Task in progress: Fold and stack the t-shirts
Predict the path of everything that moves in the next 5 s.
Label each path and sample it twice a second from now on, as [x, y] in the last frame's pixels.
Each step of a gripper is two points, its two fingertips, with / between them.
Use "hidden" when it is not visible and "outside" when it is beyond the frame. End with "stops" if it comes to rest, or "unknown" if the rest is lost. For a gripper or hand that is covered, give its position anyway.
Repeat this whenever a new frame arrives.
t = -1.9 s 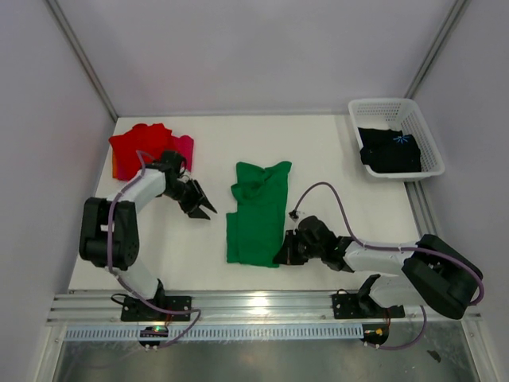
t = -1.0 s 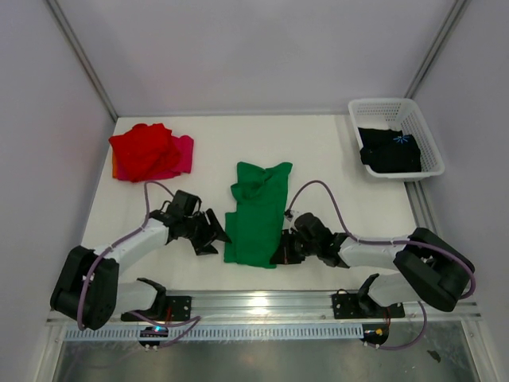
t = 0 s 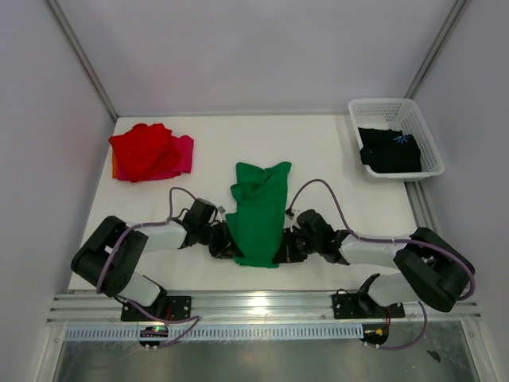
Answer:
green t-shirt: [259, 213] [265, 203] [271, 193] [277, 184] [277, 179] [277, 175] [278, 173] [284, 171] [300, 166] [313, 162] [303, 167]
robot's left gripper: [242, 256]/[243, 256] [245, 250]/[245, 250] [255, 230]/[255, 230] [259, 210]/[259, 210] [267, 171]/[267, 171] [256, 161]/[256, 160] [243, 168]/[253, 161] [239, 183]/[249, 177] [235, 196]/[245, 190] stops
robot's right gripper: [274, 260]/[275, 260] [276, 255]/[276, 255] [281, 238]/[281, 238] [279, 219]/[280, 219] [277, 195]/[278, 195] [278, 176]/[279, 176] [277, 158]/[278, 158] [275, 162]/[276, 162] [290, 155]/[290, 155] [315, 138]/[315, 139] [301, 146]/[301, 146]

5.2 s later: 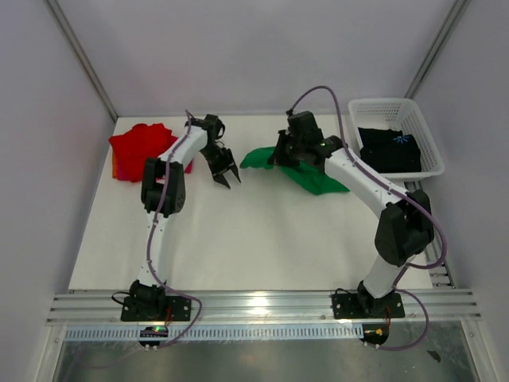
green t-shirt: [298, 169] [278, 195] [273, 219] [280, 238] [285, 253] [286, 255] [286, 255] [283, 249] stops
robot's left gripper: [231, 187]/[240, 181] [197, 176]/[206, 170] [195, 172]/[204, 166] [193, 172]/[202, 166] [195, 172]/[204, 167] [195, 181]/[204, 176] [195, 180]/[204, 174] [194, 173]/[204, 168] stops
robot's right gripper: [271, 162]/[271, 162] [262, 209]/[262, 209] [283, 236]/[283, 236] [289, 284]/[297, 279] [287, 253]/[303, 252] [300, 221]/[318, 222] [296, 218]/[313, 220] [275, 192]/[291, 192] [271, 183]/[287, 182] [283, 225]/[300, 220] [273, 224]/[289, 219]

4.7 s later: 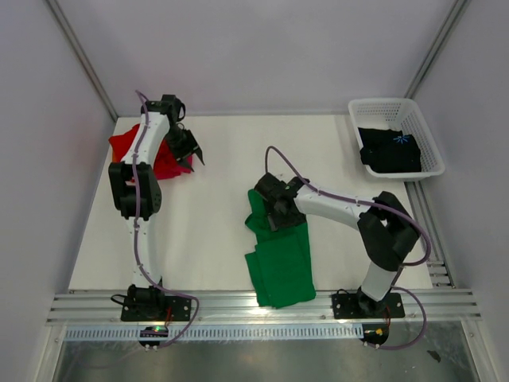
green t-shirt: [281, 246] [281, 246] [281, 246] [274, 234] [267, 222] [269, 214] [269, 211] stops
robot's right gripper: [279, 229]/[295, 224] [267, 221]/[283, 216] [268, 226]/[283, 220] [263, 220]/[279, 217] [252, 197]/[267, 195] [254, 186]/[269, 186] [264, 176]/[277, 179] [276, 202]/[286, 206] [280, 212]/[291, 215] [280, 214]/[291, 218] [282, 217]/[288, 219]

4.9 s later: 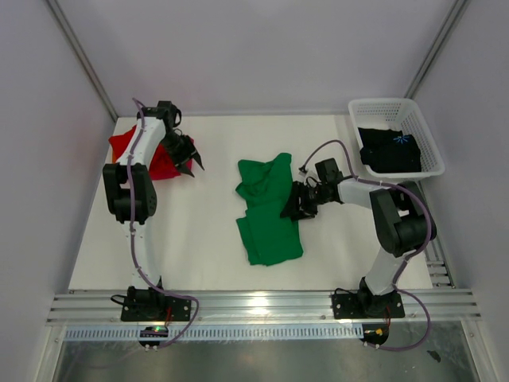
green t-shirt: [269, 210] [268, 209] [268, 208] [268, 203] [269, 198] [270, 193] [270, 195] [273, 197] [274, 198] stops
robot's left gripper: [195, 175]/[204, 169] [196, 181]/[204, 175] [197, 186]/[205, 180] [201, 193]/[209, 187] [202, 193]/[210, 187] [202, 193]/[210, 187] [202, 192]/[209, 186] [209, 197]/[216, 192] [243, 206]/[252, 202] [252, 199]/[260, 195] [262, 201]/[270, 197]
robot's right gripper: [281, 216]/[289, 219] [283, 218]/[285, 219] [282, 214]/[282, 214] [280, 208]/[280, 208] [278, 194]/[278, 194] [282, 180]/[282, 180] [280, 184]/[287, 186] [281, 181]/[289, 184] [288, 176]/[297, 177] [289, 185]/[297, 187] [290, 187]/[298, 189]

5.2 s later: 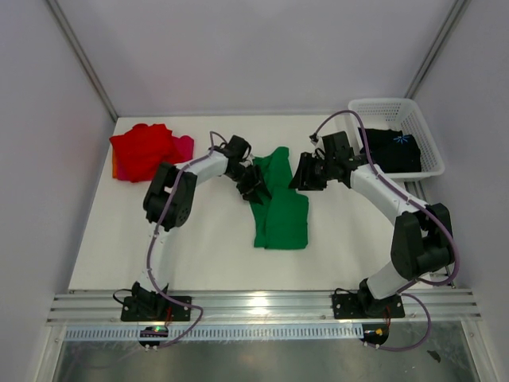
robot's left gripper: [264, 203]/[271, 198] [266, 205]/[273, 200] [266, 202]/[274, 197] [269, 204]/[277, 199] [270, 205]/[278, 200] [269, 208]/[277, 204] [274, 207]/[274, 207] [274, 204]/[274, 204] [272, 194]/[272, 194] [262, 202]/[262, 202] [248, 204]/[248, 204]
robot's right gripper: [290, 187]/[298, 188] [289, 188]/[297, 190] [288, 191]/[296, 192] [286, 191]/[295, 193] [285, 191]/[294, 193] [285, 192]/[293, 194] [285, 193]/[293, 195] [285, 196]/[293, 198] [284, 196]/[292, 198] [285, 198]/[293, 200] [286, 201]/[294, 202]

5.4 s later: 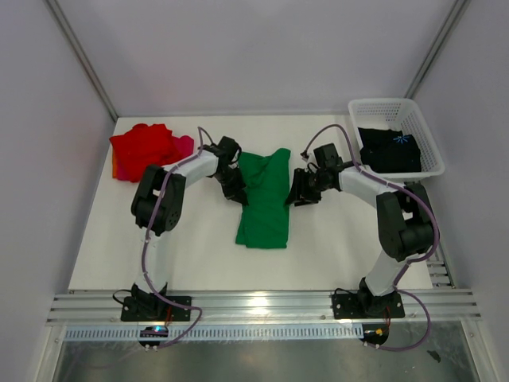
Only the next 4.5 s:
robot's left gripper: [248, 204]/[248, 204] [248, 204]/[248, 204] [247, 203]/[247, 203] [245, 204]/[245, 204] [240, 202]/[248, 200] [240, 192]/[247, 189] [238, 190]/[246, 187] [240, 191]/[248, 188] [240, 191]/[248, 188] [237, 219]/[244, 215]
robot's right gripper: [286, 203]/[295, 205] [288, 208]/[296, 209] [284, 197]/[293, 198] [281, 183]/[289, 184] [285, 184]/[294, 185] [277, 186]/[286, 187] [278, 226]/[291, 225] [286, 239]/[301, 241] [277, 228]/[291, 229] [287, 229]/[287, 229]

